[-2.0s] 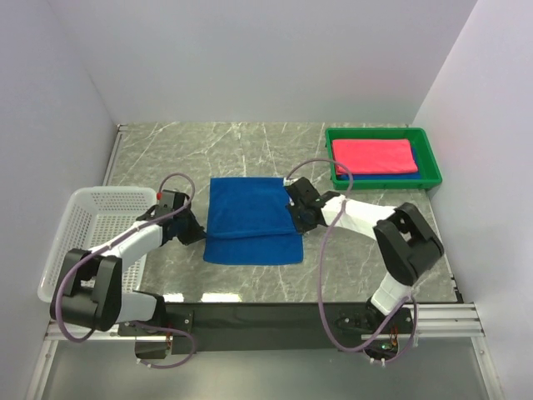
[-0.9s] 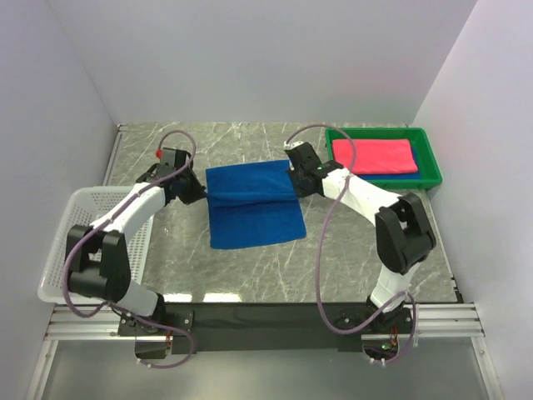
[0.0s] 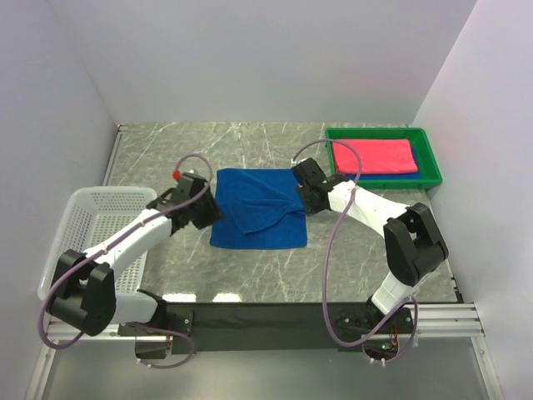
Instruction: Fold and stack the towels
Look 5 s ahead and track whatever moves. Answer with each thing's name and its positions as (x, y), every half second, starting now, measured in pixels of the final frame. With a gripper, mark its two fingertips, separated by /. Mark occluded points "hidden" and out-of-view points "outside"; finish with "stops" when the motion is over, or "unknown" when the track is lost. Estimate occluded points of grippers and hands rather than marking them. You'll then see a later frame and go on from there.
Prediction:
robot's left gripper: (215, 221)/(224, 215) (239, 235)/(248, 228) (245, 234)/(248, 231) (246, 228)/(246, 228) (219, 193)/(219, 193) (209, 181)/(209, 181) (206, 206)/(206, 206) (211, 234)/(211, 234) (211, 223)/(211, 223) (210, 241)/(210, 241) (210, 230)/(210, 230)
robot's right gripper: (314, 209)/(314, 209) (312, 211)/(312, 211) (312, 212)/(312, 212) (311, 212)/(311, 212) (310, 199)/(310, 199) (306, 191)/(306, 191) (303, 213)/(303, 213) (304, 222)/(304, 222) (306, 217)/(306, 217) (304, 229)/(304, 229) (305, 227)/(305, 227)

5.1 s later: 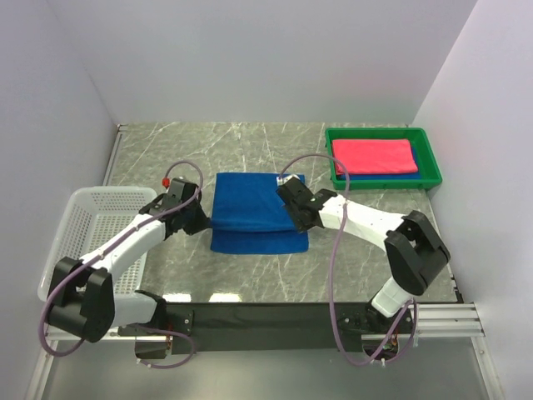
robot's left gripper: (209, 225)/(209, 225) (210, 242)/(210, 242) (210, 246)/(213, 244) (199, 244)/(218, 233) (198, 246)/(214, 237) (204, 243)/(217, 235) (230, 191)/(237, 187) (229, 185)/(234, 182) (220, 179)/(231, 171) (206, 220)/(222, 209) (207, 234)/(217, 227)
robot's right gripper: (306, 224)/(306, 224) (305, 233)/(305, 233) (304, 240)/(307, 238) (292, 231)/(303, 225) (291, 248)/(297, 246) (293, 247)/(301, 244) (297, 190)/(302, 190) (292, 177)/(296, 178) (289, 165)/(297, 168) (308, 210)/(317, 214) (306, 223)/(311, 227)

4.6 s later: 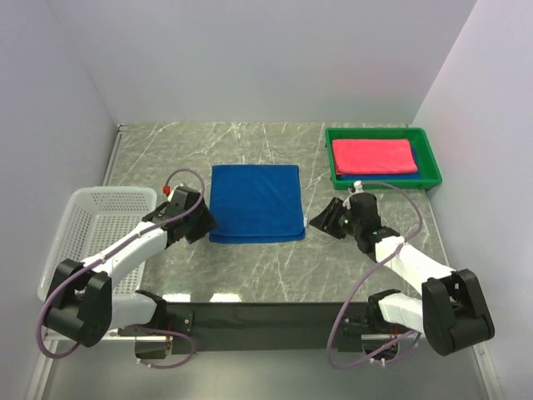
robot's left gripper: (205, 233)/(218, 225) (208, 235)/(217, 229) (210, 234)/(216, 229) (211, 233)/(217, 229) (211, 234)/(217, 230) (211, 231)/(215, 228) (212, 229)/(212, 229) (207, 198)/(207, 198) (213, 241)/(213, 241) (213, 244)/(213, 244) (206, 222)/(220, 213)
robot's right gripper: (310, 221)/(318, 225) (303, 227)/(308, 230) (298, 227)/(302, 230) (298, 228)/(301, 231) (298, 228)/(298, 228) (297, 227)/(297, 227) (297, 225)/(297, 225) (299, 206)/(299, 206) (305, 233)/(305, 233) (304, 237)/(304, 237) (301, 212)/(306, 214)

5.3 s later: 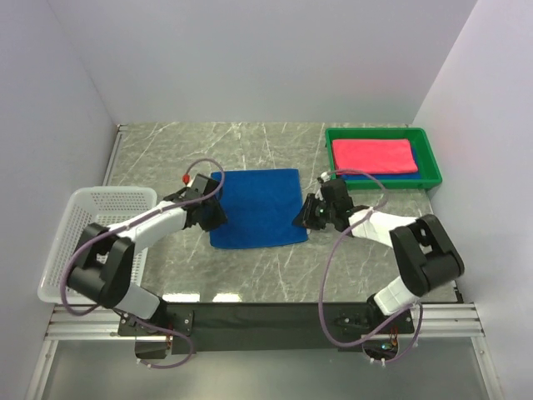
blue towel: (257, 209) (258, 226) (258, 236) stops
robot's left gripper: (220, 225)/(227, 222) (217, 249)/(224, 244) (208, 253)/(227, 242) (199, 196)/(222, 193) (197, 195)/(220, 194) (196, 195)/(219, 195) (197, 196)/(219, 196) (205, 192)/(223, 195) (210, 194)/(221, 197) (211, 197)/(219, 199) (215, 198)/(215, 198)
robot's right gripper: (292, 222)/(295, 223) (296, 246)/(299, 247) (300, 237)/(309, 238) (296, 194)/(306, 190) (296, 192)/(303, 186) (296, 197)/(302, 192) (297, 199)/(301, 194) (298, 197)/(298, 197) stops

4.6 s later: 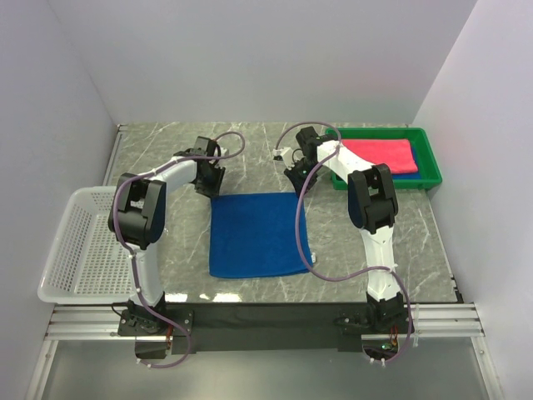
blue towel: (258, 236) (258, 231) (258, 218) (259, 207) (260, 209) (261, 218) (261, 222) stops
robot's left gripper: (212, 197)/(218, 199) (215, 197)/(215, 197) (209, 177)/(209, 177) (209, 171)/(209, 171) (211, 179)/(211, 179) (210, 197)/(210, 197) (213, 213)/(213, 213) (210, 217)/(210, 217) (212, 237)/(216, 237) (199, 229)/(223, 223) (226, 218)/(237, 214)
robot's right gripper: (298, 198)/(298, 198) (299, 197)/(299, 197) (299, 169)/(299, 169) (302, 166)/(302, 166) (307, 172)/(307, 172) (308, 191)/(308, 191) (311, 204)/(311, 204) (311, 205)/(311, 205) (309, 226)/(310, 225) (299, 213)/(313, 204) (280, 209)/(292, 208)

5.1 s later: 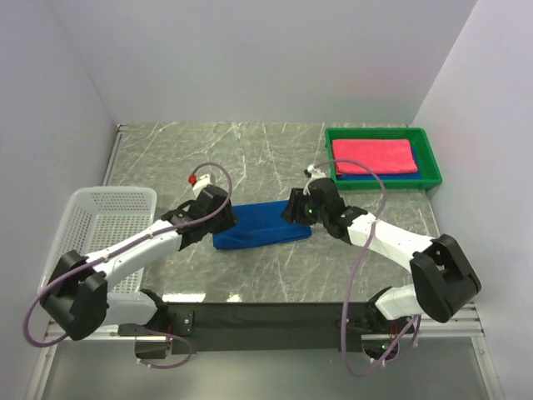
robot's left gripper: (228, 222)/(237, 219) (215, 250)/(222, 246) (217, 218)/(234, 207) (217, 212)/(228, 204) (212, 209)/(229, 198) (266, 231)/(276, 231) (283, 234)/(289, 235) (284, 242)/(290, 243) (279, 230)/(289, 231) (220, 243)/(228, 241) (213, 238)/(219, 235)
robot's right gripper: (282, 214)/(292, 215) (296, 230)/(304, 234) (285, 195)/(296, 200) (290, 192)/(298, 200) (297, 182)/(306, 188) (296, 202)/(302, 203) (286, 197)/(291, 199) (286, 197)/(290, 199) (292, 189)/(297, 191) (298, 225)/(302, 227) (295, 226)/(298, 228)

